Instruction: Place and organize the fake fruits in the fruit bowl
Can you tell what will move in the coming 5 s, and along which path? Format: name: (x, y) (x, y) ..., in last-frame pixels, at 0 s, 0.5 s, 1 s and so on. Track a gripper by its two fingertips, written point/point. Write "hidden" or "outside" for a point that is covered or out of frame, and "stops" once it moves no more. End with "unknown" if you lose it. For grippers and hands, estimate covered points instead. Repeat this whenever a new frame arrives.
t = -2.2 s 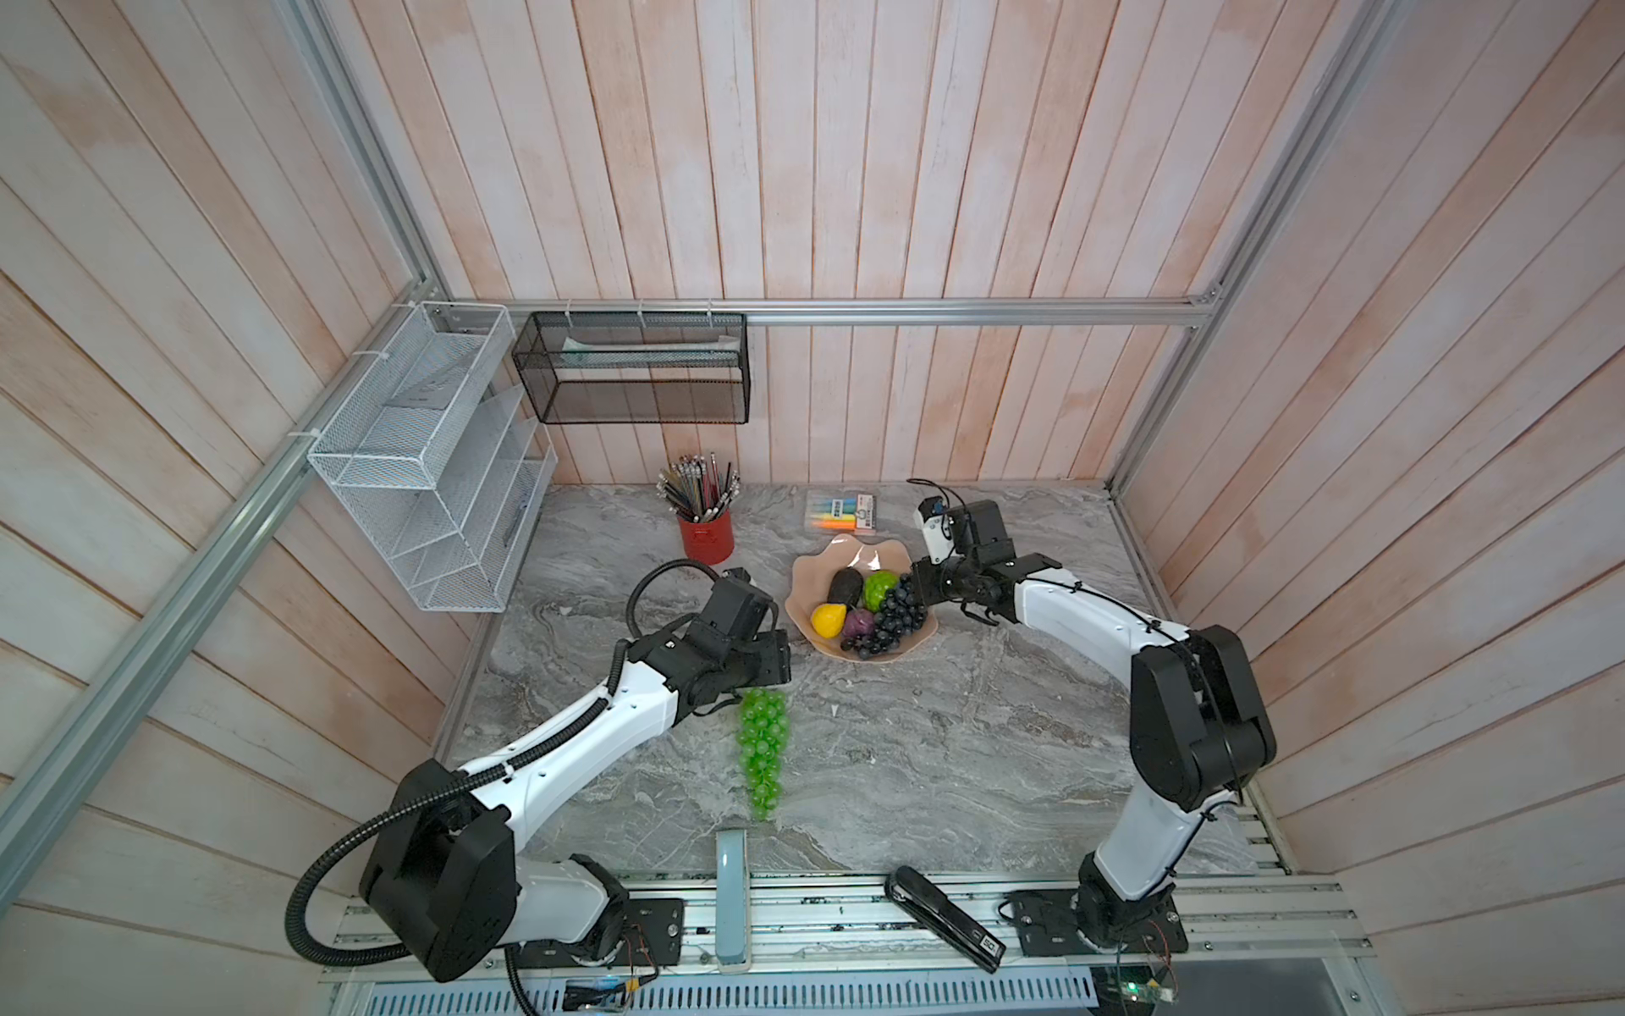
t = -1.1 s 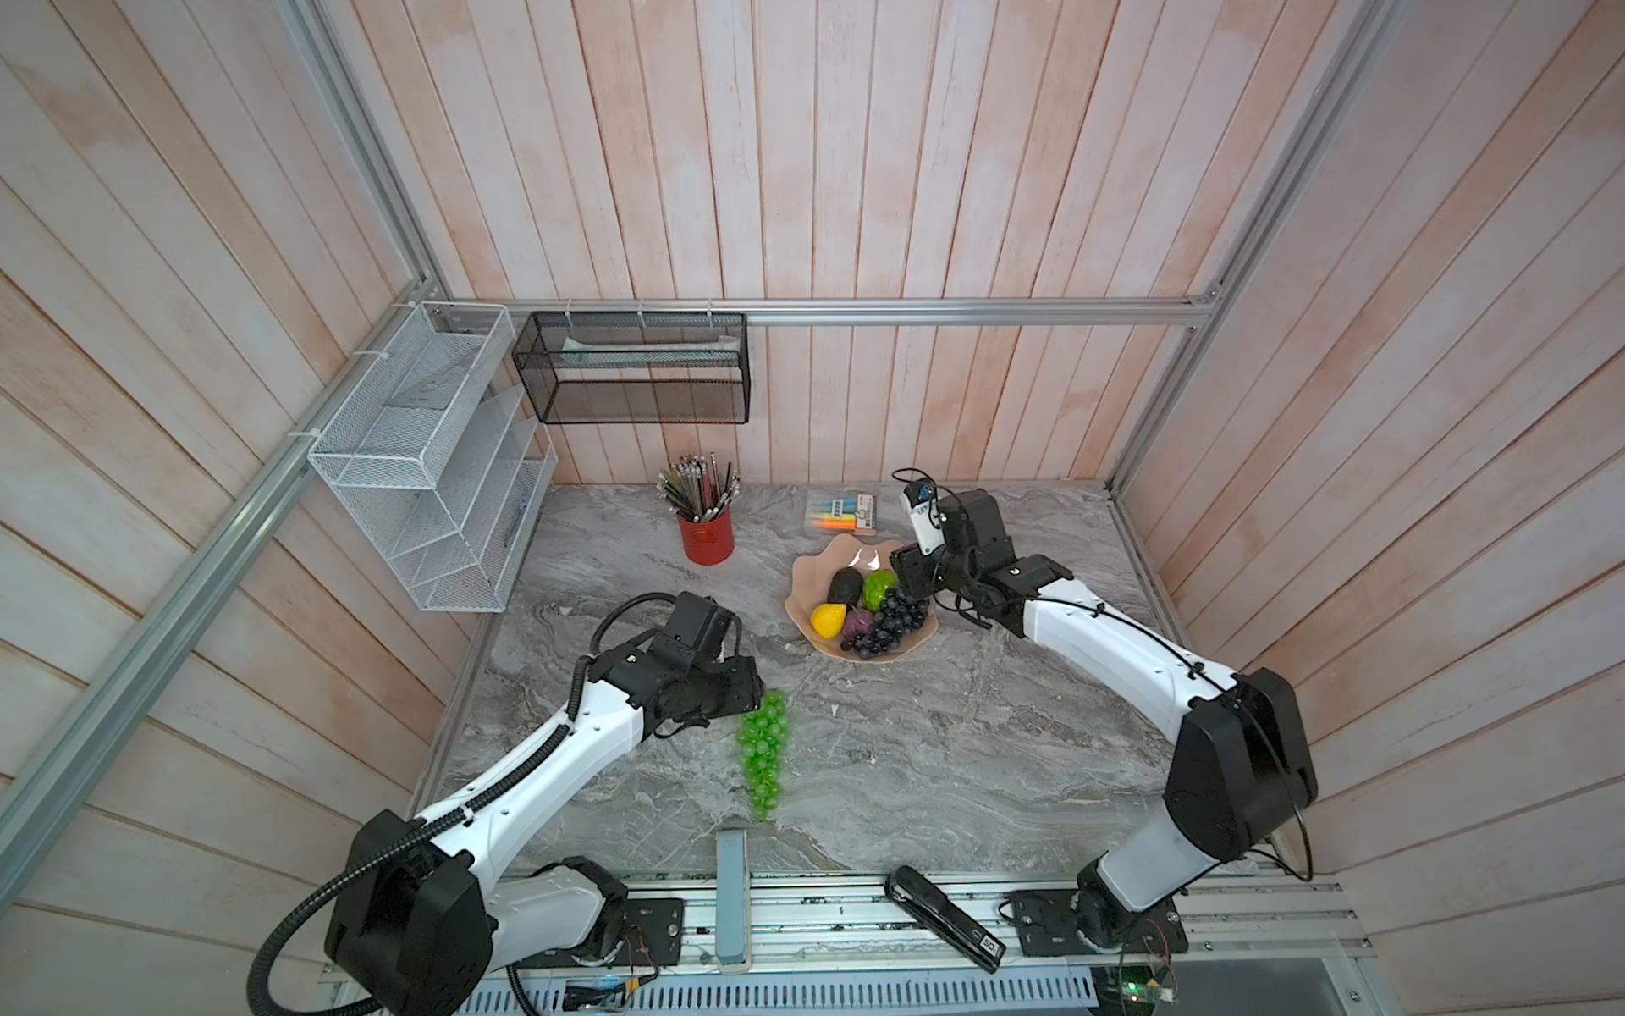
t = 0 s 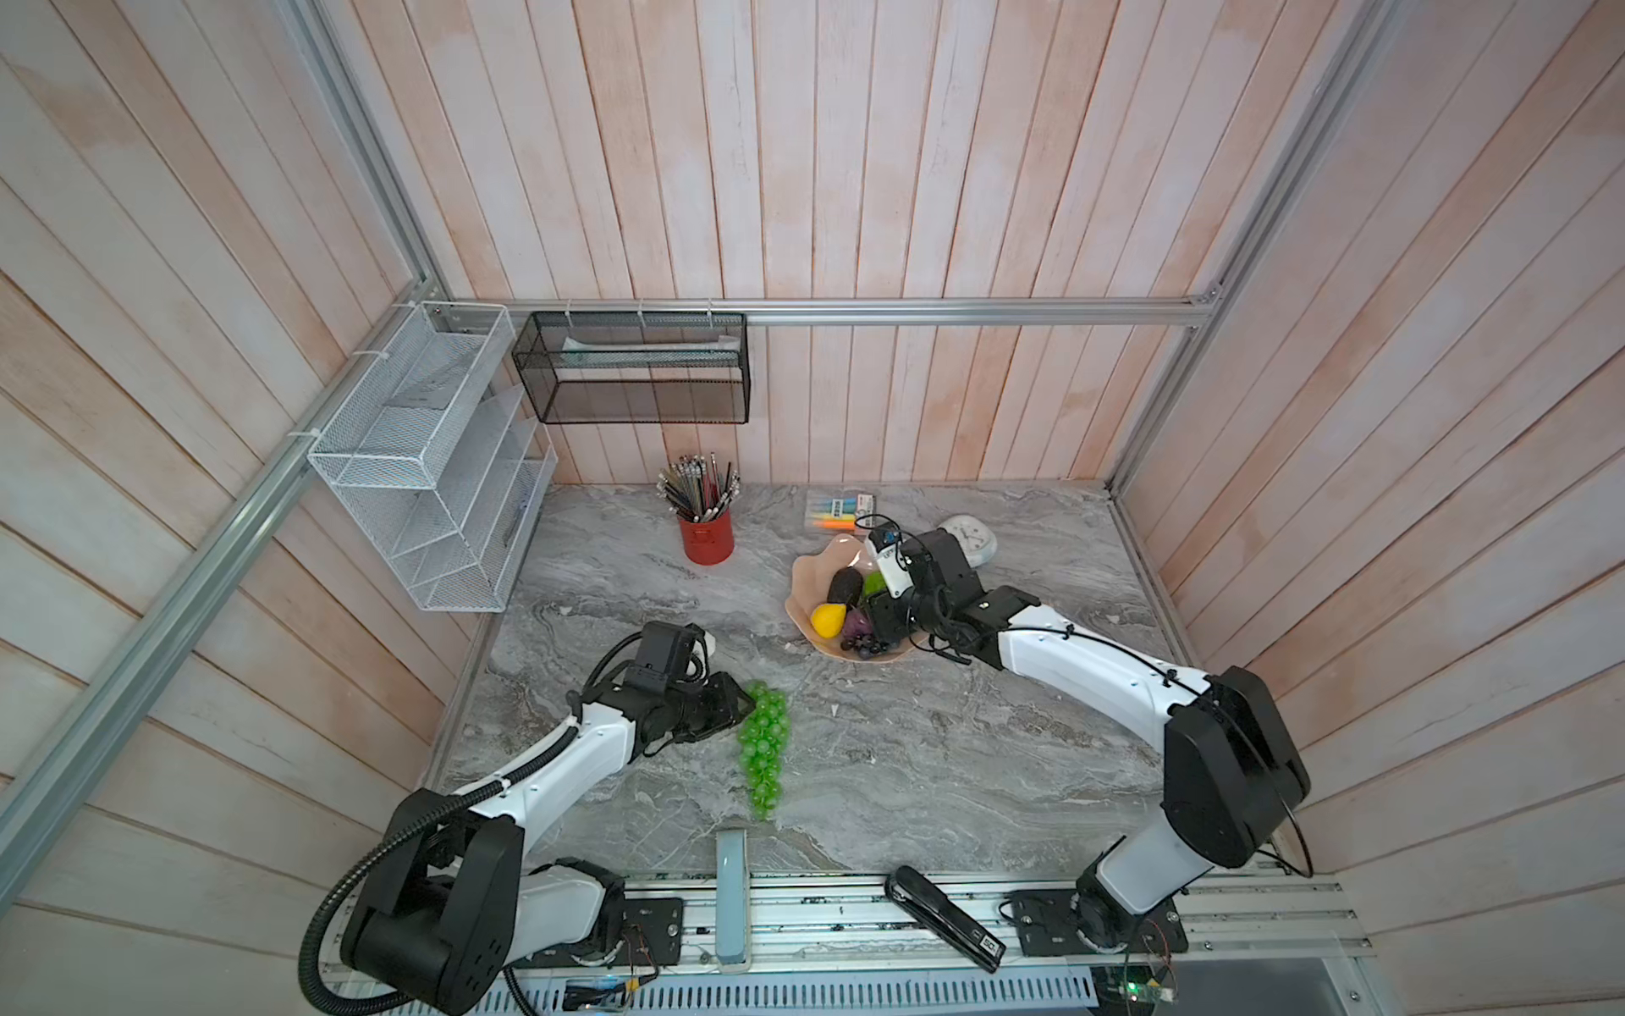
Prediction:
green grape bunch: (762, 747) (762, 747) (762, 747) (762, 747) (767, 744) (767, 744) (762, 743) (763, 677) (821, 640) (854, 615) (849, 612)
robot's left gripper: (738, 713)/(754, 706) (741, 709)/(755, 703) (722, 705)/(742, 695) (739, 716)/(757, 707) (742, 718)/(756, 710) (742, 711)/(744, 710) (737, 695)/(737, 695) (758, 648)/(758, 648) (819, 590)/(819, 590) (870, 568)/(870, 568) (868, 569)/(868, 569)
robot's right gripper: (860, 607)/(893, 590) (859, 611)/(891, 593) (858, 614)/(890, 596) (855, 616)/(886, 599) (855, 617)/(886, 600) (855, 618)/(886, 600) (854, 620)/(884, 603) (859, 606)/(891, 590) (893, 584)/(924, 575) stops

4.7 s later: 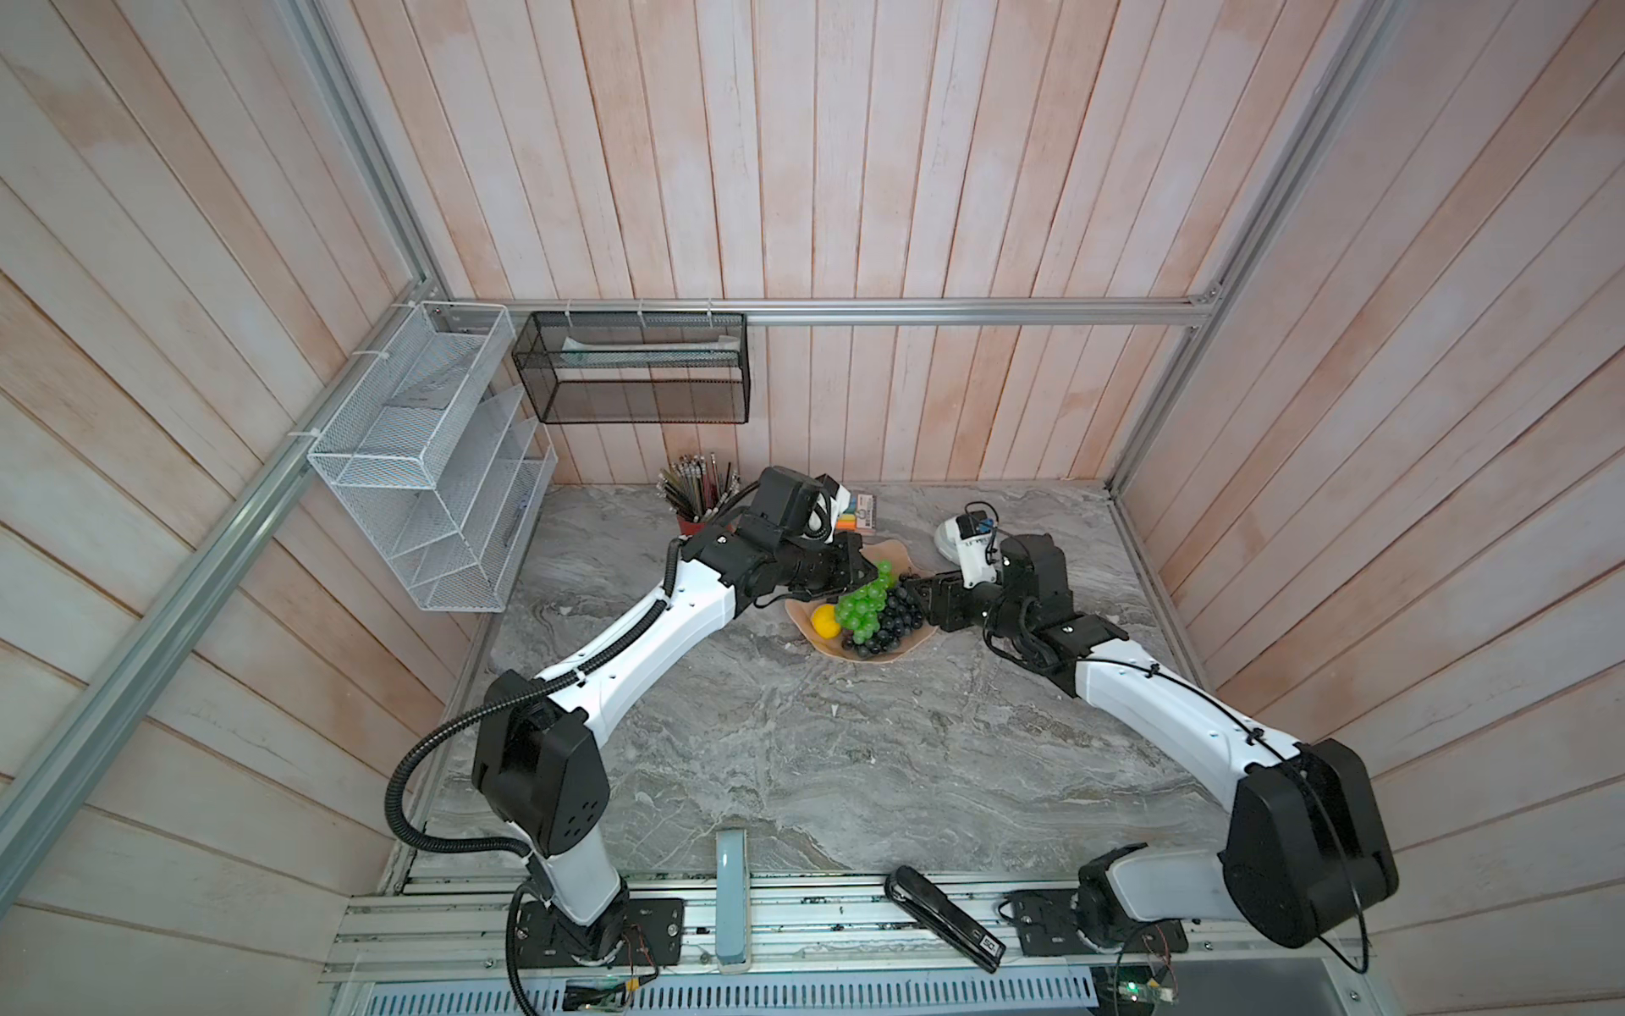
green grape bunch: (863, 605) (840, 617) (824, 619) (815, 606) (816, 596) (825, 592) stops
robot's left gripper: (876, 574)/(876, 574) (847, 579)/(847, 579) (823, 579)/(823, 579) (815, 566)/(815, 565) (833, 550)/(833, 550) (856, 545)/(856, 545) (861, 556)/(861, 556) (862, 557)/(863, 556) (846, 552)/(866, 545) (812, 545)/(825, 540) (814, 570)/(828, 566)
robot's right gripper: (908, 585)/(934, 579) (896, 589)/(920, 583) (855, 613)/(877, 605) (840, 618)/(860, 610) (839, 621)/(859, 612) (874, 608)/(896, 600) stops

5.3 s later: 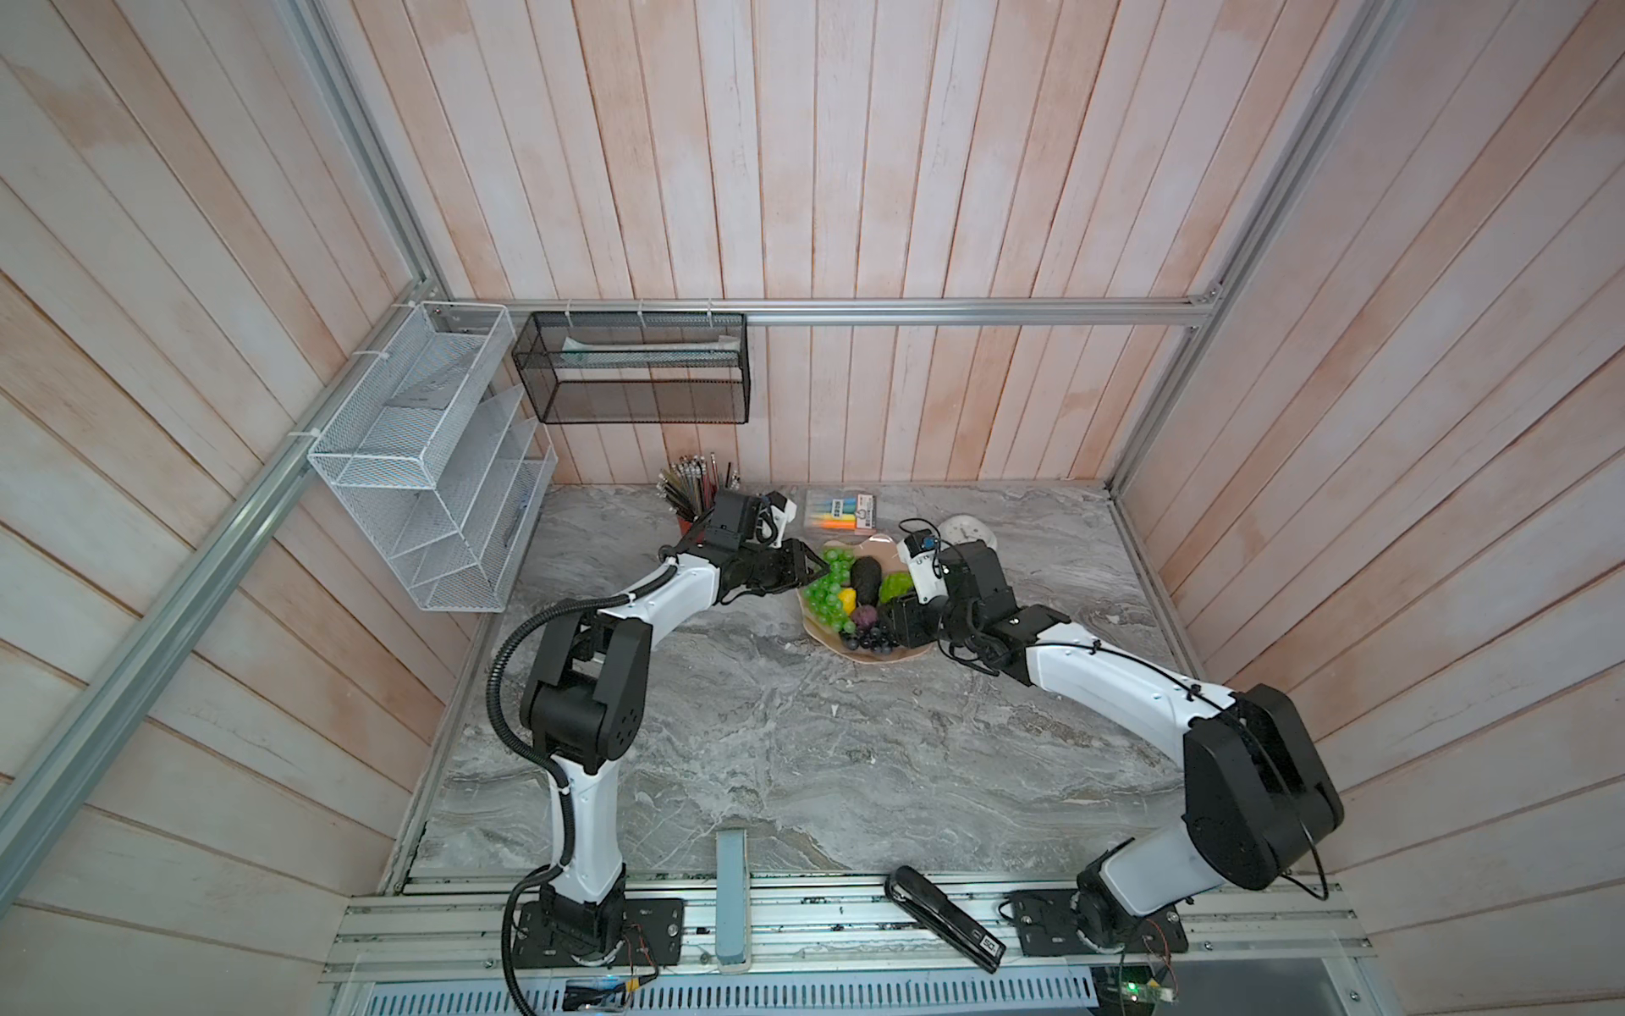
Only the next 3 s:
robot's left gripper: (815, 573)/(829, 569) (814, 582)/(828, 577) (800, 571)/(823, 564) (706, 585)/(752, 579) (609, 628)/(674, 624) (589, 629)/(653, 621) (584, 626)/(646, 616)
robot's right gripper: (878, 612)/(903, 604) (878, 612)/(903, 604) (886, 600)/(913, 592) (942, 566)/(996, 556) (1040, 592)/(1109, 592) (1048, 623)/(1110, 630) (1030, 619)/(1089, 619)

